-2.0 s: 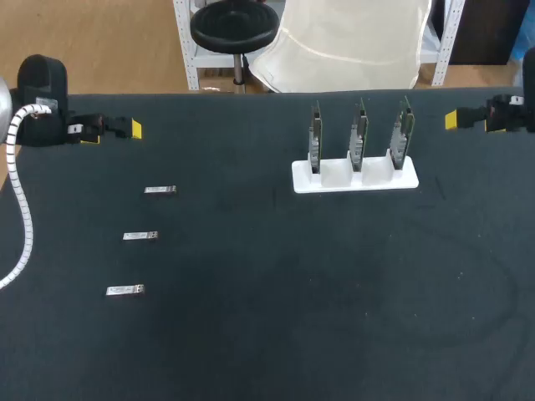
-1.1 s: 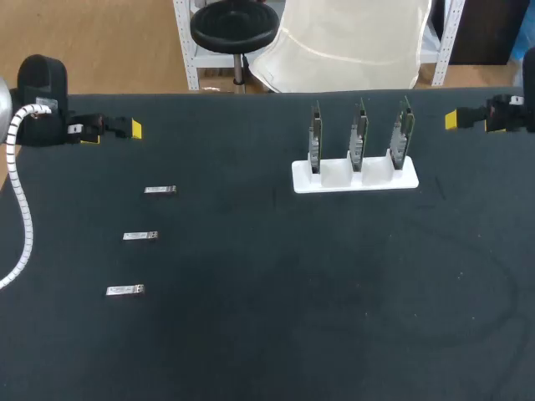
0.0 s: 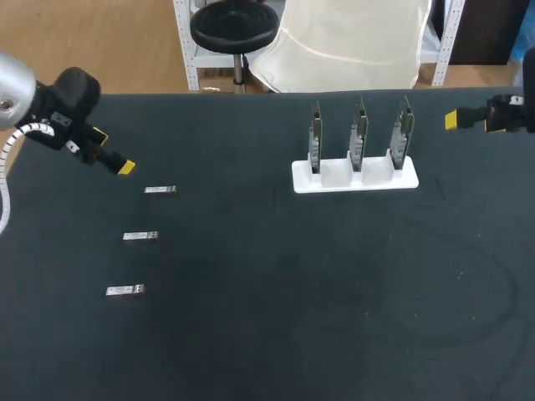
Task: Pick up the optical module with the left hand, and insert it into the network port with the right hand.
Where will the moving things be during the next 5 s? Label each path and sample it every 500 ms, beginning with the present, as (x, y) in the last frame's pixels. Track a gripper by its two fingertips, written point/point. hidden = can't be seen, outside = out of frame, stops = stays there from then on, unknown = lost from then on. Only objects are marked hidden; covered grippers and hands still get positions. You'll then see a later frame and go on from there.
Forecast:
silver optical module: (160, 190) (160, 190) (160, 190) (160, 190) (160, 190) (160, 190) (160, 190) (160, 190) (161, 190) (162, 179) (158, 124)
robot's left gripper: (103, 141)/(129, 167) (127, 153)/(133, 190) (147, 158)/(137, 199) (152, 162)/(145, 202) (152, 166)/(145, 204) (149, 174)/(144, 210) (148, 177)/(144, 212) (148, 179)/(144, 212) (147, 191)/(146, 199) (149, 188)/(149, 193) (142, 136)/(145, 140)

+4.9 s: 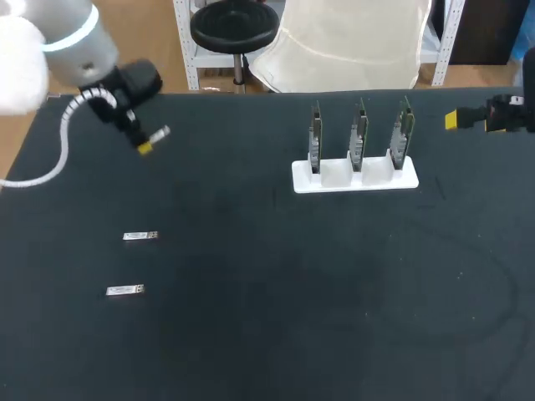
silver optical module: (156, 138) (166, 70) (195, 66) (224, 61) (253, 57) (274, 60) (294, 64) (313, 68) (322, 75) (322, 83) (322, 85)
robot's left gripper: (142, 151)/(145, 155) (155, 86)/(159, 88) (185, 69)/(189, 71) (221, 74)/(224, 77) (248, 71)/(250, 75) (270, 77)/(271, 81) (293, 77)/(294, 81) (310, 81)/(311, 85) (320, 86)/(321, 90) (321, 94)/(322, 98) (319, 98)/(320, 101)

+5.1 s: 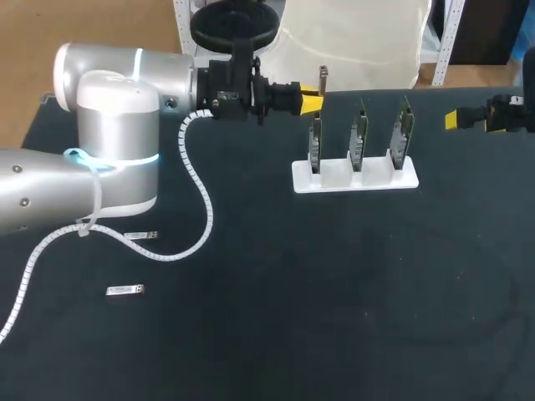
robot's right gripper: (449, 124)/(486, 127) (449, 124)/(486, 125) (440, 97)/(471, 80) (394, 90)/(409, 63) (375, 95)/(372, 67) (357, 90)/(348, 66) (348, 94)/(341, 69) (334, 88)/(330, 58) (328, 91)/(323, 61) (324, 89)/(318, 60) (322, 87)/(316, 60)

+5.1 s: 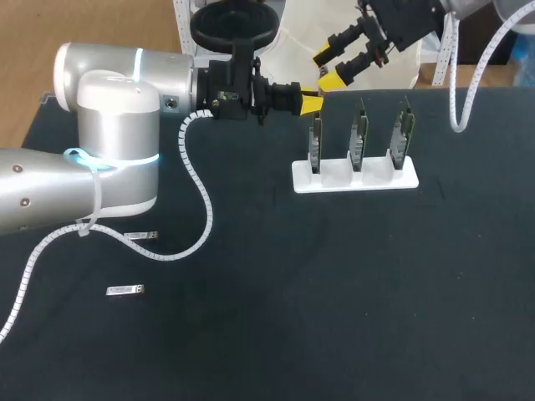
silver optical module: (322, 85) (322, 85) (323, 85) (325, 86) (326, 86) (326, 87) (327, 87) (327, 88) (326, 91) (322, 94) (318, 97)
robot's left gripper: (319, 98)/(320, 102) (319, 98)/(320, 102) (318, 94)/(321, 106) (308, 88)/(314, 118) (298, 100)/(304, 132) (294, 111)/(302, 141) stops
robot's right gripper: (321, 85)/(316, 62) (319, 79)/(318, 74) (319, 82)/(318, 77) (322, 81)/(320, 76) (323, 81)/(321, 76) (324, 81)/(323, 77) (323, 82)/(322, 77) (324, 83)/(323, 78) (325, 86)/(323, 81) (321, 92)/(320, 87) (314, 95)/(313, 90)

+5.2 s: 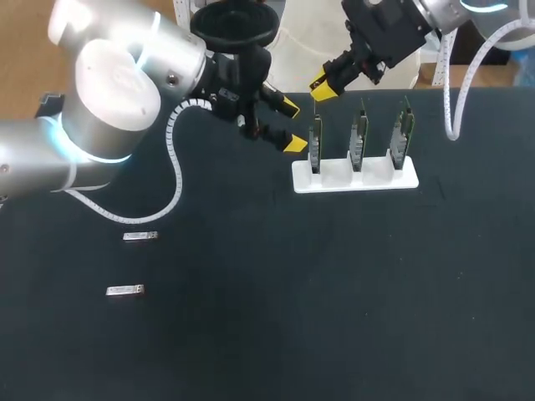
silver optical module: (317, 99) (317, 100) (318, 103) (318, 102) (318, 101) (317, 101) (318, 102) (318, 105) (317, 116) (317, 123) (317, 123)
robot's right gripper: (314, 94)/(313, 90) (314, 97)/(313, 92) (316, 97)/(315, 91) (316, 97)/(315, 92) (316, 98)/(315, 92) (314, 94)/(313, 88) (314, 97)/(313, 91) (315, 99)/(314, 94) (316, 104)/(313, 89) (329, 106)/(323, 76) (323, 96)/(321, 89)

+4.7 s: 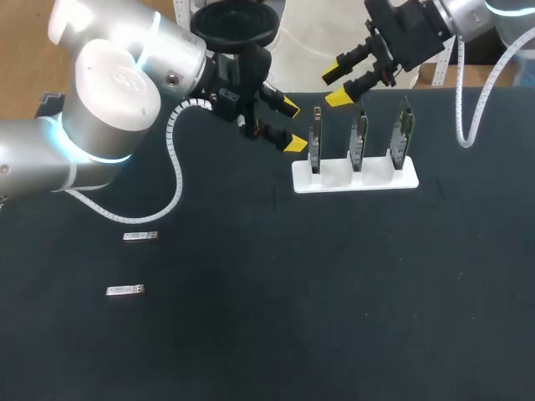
robot's right gripper: (329, 101)/(324, 80) (317, 95)/(317, 94) (313, 96)/(313, 96) (314, 100)/(314, 100) (313, 104)/(313, 103) (313, 106)/(313, 106) (313, 106)/(313, 106) (312, 103)/(312, 103) (319, 89)/(319, 89) (352, 85)/(352, 85) (373, 92)/(373, 92)

